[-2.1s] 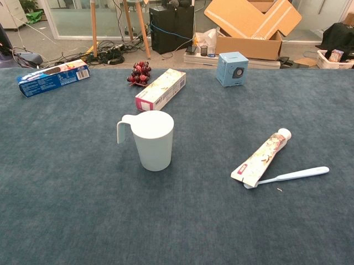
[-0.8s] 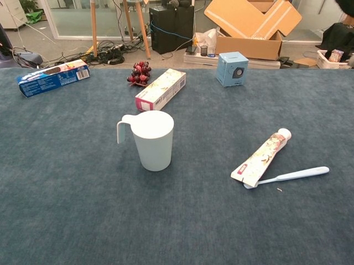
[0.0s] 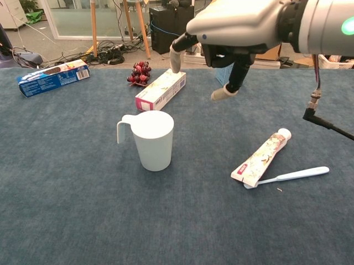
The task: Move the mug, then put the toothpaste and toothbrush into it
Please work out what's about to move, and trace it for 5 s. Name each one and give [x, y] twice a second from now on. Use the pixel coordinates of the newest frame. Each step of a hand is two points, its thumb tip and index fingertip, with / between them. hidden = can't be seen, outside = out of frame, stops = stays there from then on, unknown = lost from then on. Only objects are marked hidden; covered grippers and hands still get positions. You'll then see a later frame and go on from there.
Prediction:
pale blue plastic mug: [152, 140] [152, 140] [152, 140] [152, 140] [152, 140] [152, 140] [151, 140] [151, 139] [153, 138] [160, 135] [166, 131]
five-fingered robot hand: [212, 97]/[176, 71] [192, 114]/[167, 99] [184, 123]/[163, 115] [183, 131]/[161, 122] [180, 133]/[159, 125] [174, 136]/[158, 129] [170, 138]/[161, 132] [169, 137]/[165, 131] [171, 135]/[168, 128] [174, 134]/[170, 126] [178, 132]/[174, 123]

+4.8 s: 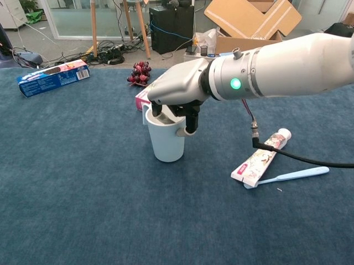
pale blue plastic mug: [165, 132] [167, 130] [168, 127] [169, 122] [176, 123] [195, 147] [215, 177] [231, 194] [238, 197] stops
five-fingered robot hand: [177, 132]/[174, 124] [179, 130]/[175, 121] [180, 128]/[177, 119] [182, 123]/[179, 114] [192, 125]/[189, 115] [217, 150]/[213, 142] [241, 183]/[237, 176] [259, 202]/[256, 196] [267, 205]/[255, 199] [274, 199]/[243, 189] [283, 161]/[241, 145]

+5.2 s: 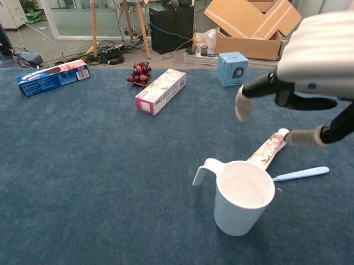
white and pink toothpaste tube: [262, 158] [262, 158] [262, 158] [262, 158] [262, 158] [262, 158] [262, 158] [262, 158] [261, 157] [258, 153] [260, 140]
five-fingered robot hand: [286, 138]/[242, 119] [290, 96]/[257, 78] [277, 116]/[250, 103] [275, 135]/[249, 123] [277, 149]/[253, 139] [275, 160]/[251, 150] [274, 163]/[251, 153] [270, 164]/[247, 155] [267, 163]/[251, 156] [265, 159]/[252, 150] [266, 147]/[254, 137]

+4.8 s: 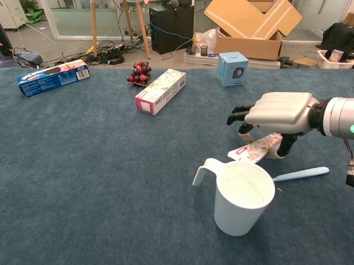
white and pink toothpaste tube: [258, 148] [263, 129] [264, 116] [269, 99] [283, 84] [292, 93] [282, 119] [263, 141] [257, 151] [243, 163] [234, 174]
five-fingered robot hand: [265, 154]/[253, 144] [266, 137]/[256, 125] [268, 124]/[257, 112] [272, 109]/[257, 98] [284, 100]/[264, 87] [292, 116]/[266, 100] [282, 145]/[253, 130] [267, 162]/[241, 149] [261, 170]/[236, 157] [249, 178]/[227, 166] [239, 188]/[220, 178]

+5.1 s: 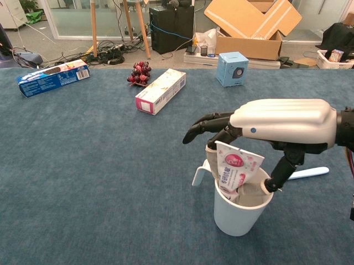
white and pink toothpaste tube: [232, 177] [237, 179] [239, 175] [244, 171] [243, 171] [235, 176] stops
five-fingered robot hand: [237, 190]/[219, 181] [242, 192]/[223, 182] [241, 193]/[226, 183] [243, 191]/[228, 181] [245, 189]/[226, 179] [245, 189]/[213, 174] [251, 177]/[213, 158] [281, 139]/[238, 112] [295, 130]/[264, 105] [288, 152]/[262, 131] [289, 172]/[268, 156]

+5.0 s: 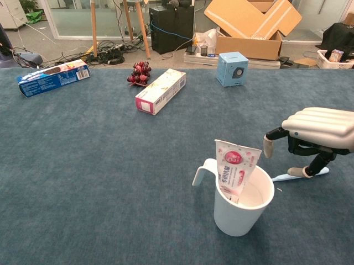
light blue toothbrush: [287, 177] [287, 177] [287, 177] [287, 177] [287, 178] [289, 174] [292, 153] [291, 124] [295, 96] [297, 84] [297, 89]
five-fingered robot hand: [289, 172]/[268, 156] [292, 180]/[274, 166] [289, 183]/[275, 171] [286, 184]/[277, 174] [284, 184]/[280, 176] [287, 181]/[284, 172] [288, 159]/[287, 150] [290, 131]/[290, 121] [292, 110]/[289, 99] [287, 108]/[283, 95] [285, 115]/[281, 103]

